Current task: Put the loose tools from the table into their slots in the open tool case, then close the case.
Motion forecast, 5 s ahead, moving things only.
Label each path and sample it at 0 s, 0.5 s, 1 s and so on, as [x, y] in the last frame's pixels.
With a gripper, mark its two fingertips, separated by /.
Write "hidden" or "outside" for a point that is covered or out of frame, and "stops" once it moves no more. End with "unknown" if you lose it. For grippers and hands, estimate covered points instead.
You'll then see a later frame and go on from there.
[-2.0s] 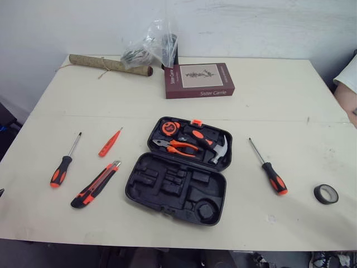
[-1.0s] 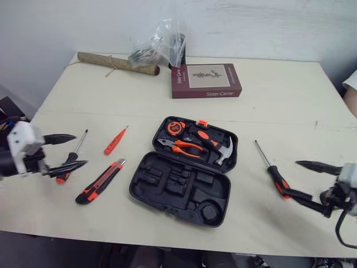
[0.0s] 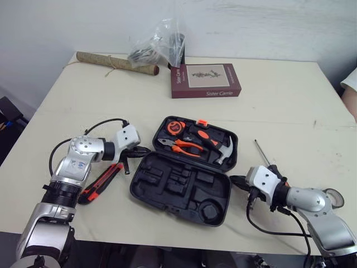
black tool case: [184, 171] [188, 171] [189, 171] [190, 170] [190, 170] [190, 170] [190, 170] [190, 170] [190, 170] [190, 170] [195, 169]
black and orange screwdriver: [67, 164] [67, 164] [67, 164] [67, 164] [67, 164] [76, 159] [98, 148] [119, 136] [145, 149] [172, 167] [180, 167]
left gripper: [151, 150]/[151, 152] [150, 158]/[150, 160] [138, 162]/[138, 165] outside [11, 159]/[38, 166] [38, 154]/[60, 162] [75, 147]/[85, 156] [111, 140]/[111, 151] [137, 151]/[135, 160] [160, 165]/[158, 173] [168, 166]/[167, 173]
right gripper: [229, 177]/[229, 179] [231, 169]/[231, 172] [244, 166]/[244, 169] [310, 175]/[299, 189] [320, 163]/[303, 187] [284, 145]/[269, 174] [282, 149]/[268, 180] [279, 154]/[268, 187] [274, 162]/[265, 195] [269, 171]/[262, 204] [263, 171]/[256, 204]

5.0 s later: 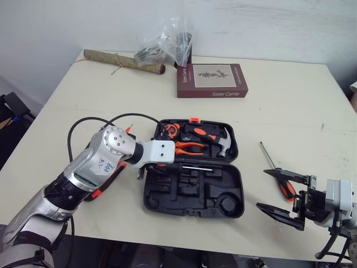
left gripper: [168, 166]/[167, 173] [171, 167]/[170, 174] [172, 166]/[170, 176] [178, 157]/[177, 162] [182, 161]/[182, 163] [182, 166]/[182, 169] [129, 153]/[137, 167] [64, 149]/[82, 168] [79, 135]/[98, 156] [157, 151]/[161, 185] [160, 155]/[163, 190]
right gripper: [263, 171]/[256, 204] [263, 173]/[256, 207] [263, 174]/[257, 208] [262, 173]/[256, 208] [260, 173]/[254, 207] [263, 172]/[253, 203] [315, 181]/[296, 203] [354, 188]/[339, 204] [346, 164]/[317, 178] [296, 179]/[276, 190] [286, 179]/[274, 185]

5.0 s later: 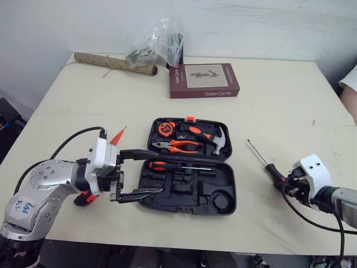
black and orange screwdriver: [274, 173] [245, 173] [215, 174] [202, 176] [203, 177] [203, 177] [203, 179] stops
left gripper: [160, 155]/[163, 190] [153, 159]/[157, 194] [146, 164]/[151, 198] [143, 166]/[148, 200] [142, 166]/[147, 200] [140, 165]/[145, 199] [139, 166]/[144, 199] [96, 162]/[107, 192] [50, 156]/[70, 176] [26, 151]/[53, 162] [80, 135]/[101, 144]
right gripper: [286, 179]/[274, 185] [257, 176]/[250, 182] [229, 173]/[226, 180] [216, 171]/[214, 180] [210, 170]/[209, 179] [195, 169]/[194, 174] [191, 174]/[191, 177] [232, 151]/[229, 163] [284, 145]/[271, 166] [316, 150]/[296, 173] [282, 139]/[263, 167]

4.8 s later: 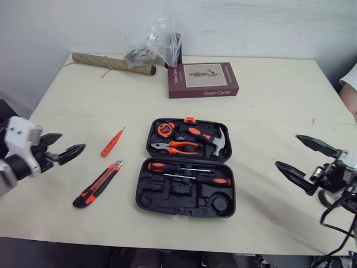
orange voltage tester: [114, 142] [114, 142] [114, 141] [123, 145] [160, 172] [168, 179] [167, 179] stops
left gripper: [62, 135]/[86, 145] [105, 137]/[123, 143] [111, 139]/[119, 143] [125, 141]/[127, 149] [160, 169]/[159, 176] [168, 175]/[166, 184] [167, 175]/[164, 187] [167, 174]/[163, 189] [168, 177]/[165, 187] [169, 180]/[168, 185] [169, 180]/[169, 183]
right gripper: [296, 136]/[276, 162] [261, 143]/[244, 173] [261, 148]/[244, 178] [262, 156]/[247, 185] [257, 170]/[249, 203] [254, 170]/[246, 203] [251, 165]/[242, 198] [248, 161]/[239, 193] [247, 159]/[238, 191] [246, 159]/[237, 191] [253, 159]/[243, 189]

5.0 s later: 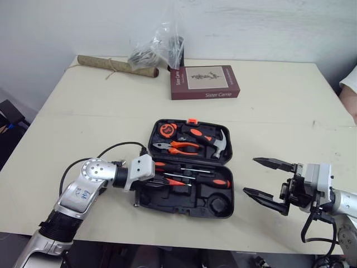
orange and black utility knife: [99, 184] [99, 184] [99, 184] [99, 184] [99, 184] [107, 182] [143, 195] [167, 202] stops
left gripper: [169, 180]/[169, 183] [99, 163]/[104, 175] [0, 195]/[9, 205] [72, 171]/[91, 186] [91, 177]/[110, 190] [105, 178]/[115, 186] [142, 191]/[144, 203] [164, 198]/[162, 211] [169, 195]/[166, 210] [174, 193]/[171, 210] [173, 194]/[172, 200]
right gripper: [253, 159]/[243, 189] [322, 173]/[304, 198] outside [317, 159]/[297, 181] [249, 165]/[243, 203] [252, 170]/[244, 205] [256, 176]/[250, 211] [259, 181]/[253, 217] [258, 180]/[251, 216] [256, 178]/[249, 213] [256, 182]/[248, 214]

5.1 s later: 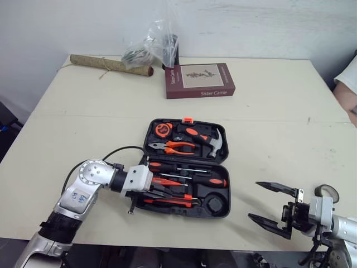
black tape roll: [331, 198] [331, 198] [331, 198] [331, 198] [331, 198] [331, 198] [337, 197] [330, 196] [319, 185] [312, 177] [311, 176]
left gripper: [173, 194]/[172, 198] [176, 196]/[175, 199] [137, 177]/[144, 186] [90, 145]/[107, 166] [128, 143]/[139, 171] [178, 160]/[180, 199] [182, 165]/[182, 204] [181, 168]/[181, 207] [181, 170]/[181, 209] [182, 171]/[183, 210] [184, 168]/[184, 207]
right gripper: [255, 183]/[248, 214] [262, 182]/[253, 213] [266, 181]/[256, 212] outside [355, 176]/[340, 192] [343, 196]/[324, 214] [327, 197]/[325, 211] [330, 194]/[328, 201] [325, 188]/[323, 193] [315, 179]/[310, 190] [310, 177]/[304, 189]

